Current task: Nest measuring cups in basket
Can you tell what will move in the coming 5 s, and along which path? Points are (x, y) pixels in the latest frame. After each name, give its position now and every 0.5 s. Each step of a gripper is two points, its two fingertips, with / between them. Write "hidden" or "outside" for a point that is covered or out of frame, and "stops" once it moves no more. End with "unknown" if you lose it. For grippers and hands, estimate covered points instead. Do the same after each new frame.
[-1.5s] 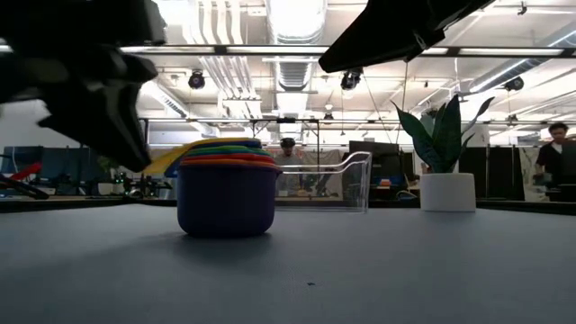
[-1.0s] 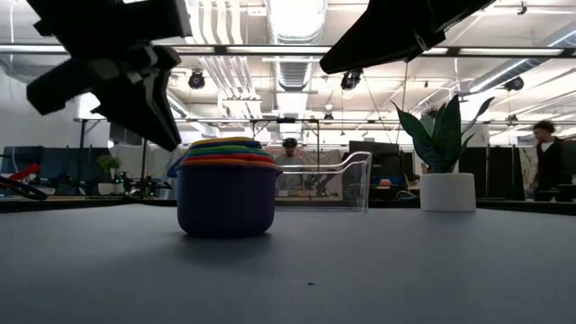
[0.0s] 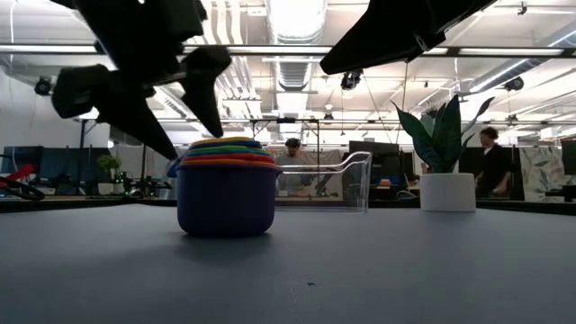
purple measuring cup: (226, 200) (225, 200) (223, 200) (222, 200) (225, 200) (227, 200) (227, 200) (227, 200) (223, 197) (212, 190) (227, 196)
orange measuring cup: (228, 186) (227, 186) (226, 186) (225, 186) (228, 186) (229, 186) (229, 186) (229, 186) (226, 184) (214, 174) (229, 181)
red measuring cup: (227, 176) (226, 176) (225, 176) (225, 176) (228, 176) (229, 176) (229, 176) (229, 176) (226, 173) (215, 164) (230, 171)
green measuring cup: (226, 166) (226, 165) (225, 165) (225, 165) (228, 164) (230, 164) (230, 164) (230, 164) (227, 162) (215, 154) (230, 160)
blue measuring cup: (222, 157) (223, 156) (224, 156) (224, 156) (228, 155) (230, 154) (230, 154) (230, 154) (227, 152) (215, 147) (230, 151)
robot's left gripper: (218, 139)/(177, 158) (225, 149)/(181, 168) (240, 139)/(196, 162) (248, 166)/(204, 190) (261, 159)/(219, 179) (253, 175)/(213, 191) (262, 166)/(225, 183) (263, 162)/(227, 180) stops
robot's right gripper: (322, 69)/(324, 71) (324, 76)/(326, 77) (323, 79)/(325, 81) (321, 84)/(324, 85) (322, 88)/(325, 89) (325, 93)/(327, 94) (314, 158)/(316, 157) (282, 160)/(282, 160) (270, 171)/(270, 171) (251, 173)/(251, 173) (292, 158)/(292, 158)

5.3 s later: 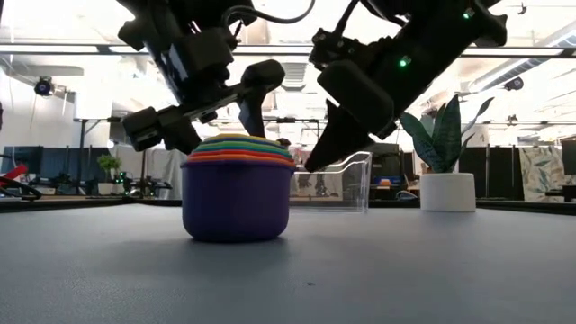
purple measuring cup: (237, 201) (237, 201) (265, 191) (293, 182) (299, 176) (286, 179) (292, 185) (288, 190) (284, 194) (283, 197) (288, 183)
orange measuring cup: (238, 185) (238, 185) hidden hidden hidden (284, 166) (289, 171) (285, 176) (282, 182) (280, 184) (285, 172)
red measuring cup: (239, 175) (239, 175) hidden hidden hidden (283, 158) (288, 162) (285, 168) (281, 174) (279, 176) (284, 165)
green measuring cup: (239, 163) (239, 163) hidden hidden hidden (282, 148) (288, 153) (284, 159) (281, 165) (278, 168) (283, 157)
blue measuring cup: (239, 154) (239, 153) hidden hidden hidden hidden (287, 146) (283, 152) (280, 157) (277, 162) (282, 152)
yellow measuring cup: (238, 145) (234, 138) hidden hidden hidden hidden hidden hidden (278, 151) (275, 156) (280, 147)
robot's left gripper: (265, 158)/(226, 178) (261, 167)/(218, 187) (280, 156)/(236, 174) (293, 174)/(247, 190) (289, 173)/(242, 188) (288, 174)/(243, 188) (289, 165)/(246, 180) (276, 172)/(229, 185) (275, 176)/(231, 184) (262, 192)/(219, 199) (258, 193)/(238, 197)
robot's right gripper: (304, 168)/(304, 168) (313, 150)/(313, 150) (315, 148)/(315, 148) (323, 148)/(323, 148) (334, 112)/(334, 112) (322, 146)/(322, 146) (327, 209)/(327, 209) (321, 208)/(321, 208) stops

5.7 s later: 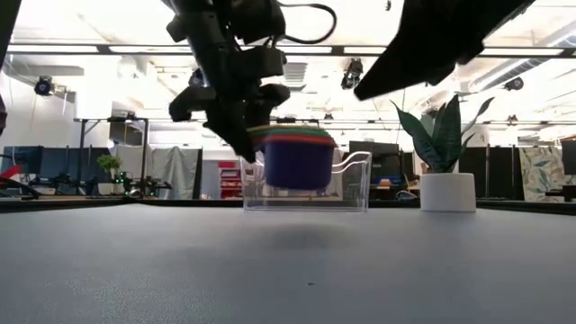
purple measuring cup: (295, 164) (301, 167) (306, 171) (302, 157) (290, 133) (283, 133) (284, 169) (285, 198) stops
orange measuring cup: (292, 154) (298, 158) (303, 163) (298, 149) (285, 124) (278, 123) (278, 159) (279, 187) stops
red measuring cup: (291, 148) (296, 154) (301, 159) (296, 146) (283, 120) (276, 118) (277, 153) (277, 181) stops
green measuring cup: (290, 141) (295, 148) (300, 154) (294, 140) (281, 113) (273, 111) (275, 146) (276, 175) stops
blue measuring cup: (289, 138) (294, 144) (299, 151) (293, 137) (280, 110) (272, 107) (274, 142) (275, 169) stops
yellow measuring cup: (285, 134) (304, 163) (324, 191) (331, 202) stops
robot's left gripper: (266, 157)/(254, 161) (277, 126)/(272, 129) (290, 148)/(289, 148) (296, 160)/(296, 160) (279, 114)/(278, 115) (240, 122)/(240, 124) (253, 168)/(253, 172) (246, 183)/(239, 202) (215, 128)/(201, 142) (280, 100)/(277, 101) (323, 159)/(320, 161)
robot's right gripper: (355, 97)/(355, 97) (372, 100)/(372, 100) (375, 104)/(375, 104) (380, 113)/(380, 113) (390, 102)/(390, 102) (385, 94)/(385, 94) (384, 94)/(384, 94) (385, 96)/(385, 96) (385, 95)/(385, 95) (385, 96)/(385, 96) (386, 99)/(386, 99)

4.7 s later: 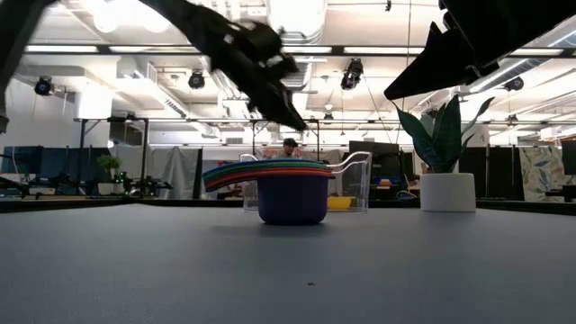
robot's left gripper: (305, 128)/(302, 129) (326, 174)/(323, 176) (316, 194)/(313, 195) (310, 198)/(303, 200) (292, 206)/(286, 206) (296, 205)/(293, 205) (294, 205)/(291, 205) (290, 128)/(290, 128) (257, 70)/(257, 70) (223, 57)/(223, 57) (219, 70)/(219, 70)
robot's right gripper: (386, 98)/(386, 98) (386, 94)/(386, 94) (392, 90)/(392, 90) (392, 90)/(392, 90) (392, 90)/(392, 90) (391, 88)/(391, 88) (391, 88)/(391, 88) (363, 78)/(363, 78) (324, 92)/(325, 93) (309, 166)/(309, 165) (317, 196)/(315, 196)

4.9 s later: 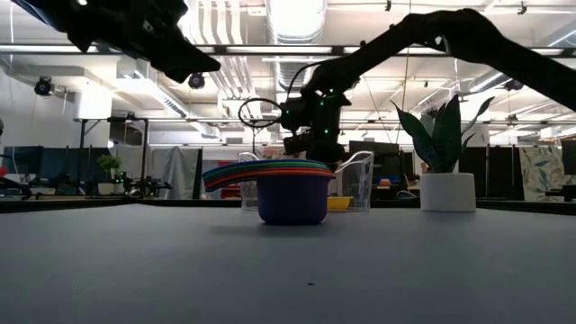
yellow measuring cup: (328, 202) (330, 202) (332, 202) (338, 194) (323, 166) (291, 97) (284, 102) (286, 124) (288, 132) (289, 138) (289, 142)
robot's left gripper: (219, 68)/(219, 68) (217, 76)/(217, 76) (218, 82)/(218, 82) (219, 86)/(219, 86) (219, 87)/(219, 87) (208, 70)/(208, 70) (189, 59)/(189, 59) (194, 67)/(194, 67) stops
robot's right gripper: (316, 196)/(315, 195) (317, 193)/(315, 193) (318, 195)/(316, 196) (324, 204)/(323, 203) (311, 174)/(311, 174) (280, 82)/(280, 82) (265, 77)/(265, 77) (268, 111)/(268, 111) (268, 123)/(268, 123) (267, 125)/(267, 125) (266, 131)/(265, 134)

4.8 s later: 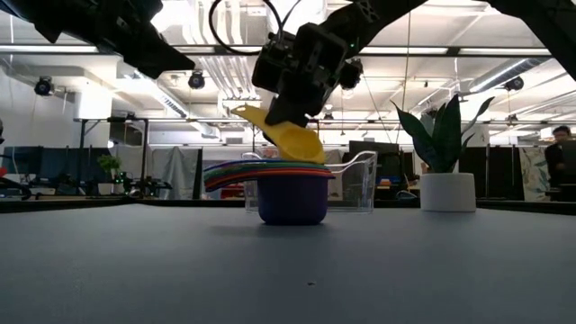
purple measuring cup: (287, 199) (287, 199) (287, 199) (287, 199) (287, 199) (287, 199) (287, 199) (287, 199) (288, 199) (293, 199) (307, 199)
orange measuring cup: (280, 188) (280, 188) (280, 188) (280, 188) (280, 188) (280, 188) (280, 188) (280, 188) (281, 188) (285, 188) (300, 188)
red measuring cup: (278, 182) (278, 182) (278, 182) (278, 182) (278, 182) (278, 182) (278, 182) (278, 182) (279, 182) (283, 182) (298, 182)
green measuring cup: (276, 176) (276, 176) (276, 176) (276, 176) (276, 176) (276, 176) (276, 176) (276, 176) (277, 176) (282, 176) (296, 176)
blue measuring cup: (275, 170) (275, 170) (275, 170) (275, 170) (275, 170) (275, 170) (275, 170) (275, 170) (275, 170) (280, 170) (294, 170)
yellow measuring cup: (289, 139) (289, 146) (287, 159) (287, 162) (287, 162) (287, 162) (287, 162) (287, 162) (286, 162) (287, 163) (295, 165)
robot's left gripper: (194, 68)/(194, 68) (194, 68)/(194, 68) (194, 67)/(194, 67) (193, 68)/(192, 67) (206, 81)/(200, 76) (232, 96)/(215, 84) (249, 125)/(236, 118) (240, 140)/(228, 133) (247, 136)/(238, 129) (257, 164)/(248, 164) (264, 151)/(261, 145)
robot's right gripper: (266, 125)/(266, 127) (265, 135)/(264, 141) (264, 130)/(260, 141) (274, 129)/(271, 141) (293, 120)/(288, 128) (314, 74)/(311, 83) (323, 57)/(319, 66) (330, 56)/(324, 65) (329, 57)/(324, 66) (331, 61)/(325, 70) (334, 69)/(328, 78)

